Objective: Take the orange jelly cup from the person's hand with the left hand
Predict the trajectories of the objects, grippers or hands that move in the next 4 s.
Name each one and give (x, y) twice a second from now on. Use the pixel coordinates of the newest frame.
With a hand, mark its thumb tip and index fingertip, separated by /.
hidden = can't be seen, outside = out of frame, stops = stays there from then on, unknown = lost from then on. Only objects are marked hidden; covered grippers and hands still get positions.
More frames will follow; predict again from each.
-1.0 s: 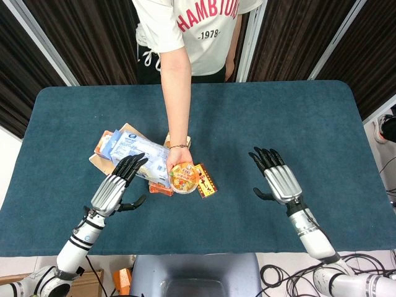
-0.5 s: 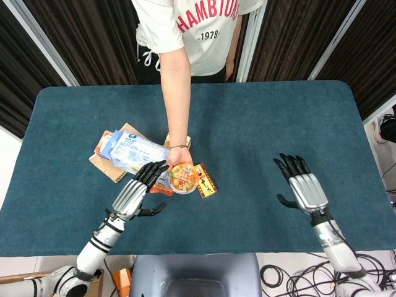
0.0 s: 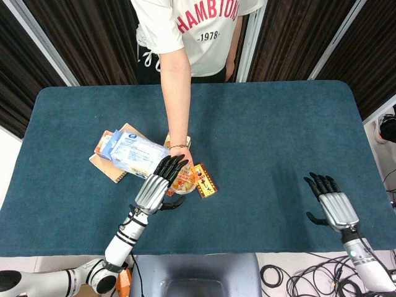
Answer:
orange jelly cup: (184, 179) (192, 176) (194, 176) (192, 175) (165, 175) (99, 188) (101, 209) (111, 212) (111, 212)
left robot hand: (184, 197)/(188, 161) (192, 192)/(198, 161) (197, 191)/(205, 166) (198, 190)/(199, 178) (171, 189)/(169, 178) (108, 196)/(103, 187) (107, 220)/(103, 199) (90, 239)/(83, 202) (56, 249)/(48, 213)
right robot hand: (307, 213)/(304, 178) (311, 213)/(309, 177) (316, 212)/(316, 176) (317, 213)/(317, 178) (314, 214)/(313, 178) (308, 216)/(305, 181) (309, 217)/(308, 180) (324, 221)/(325, 184) (338, 230)/(342, 192)
person's hand with bracelet: (169, 174)/(174, 188) (177, 171)/(183, 185) (171, 170)/(184, 186) (169, 171)/(183, 187) (167, 174)/(181, 190) (166, 176)/(183, 188) (162, 170)/(179, 183) (163, 165)/(179, 178) (165, 159)/(177, 172)

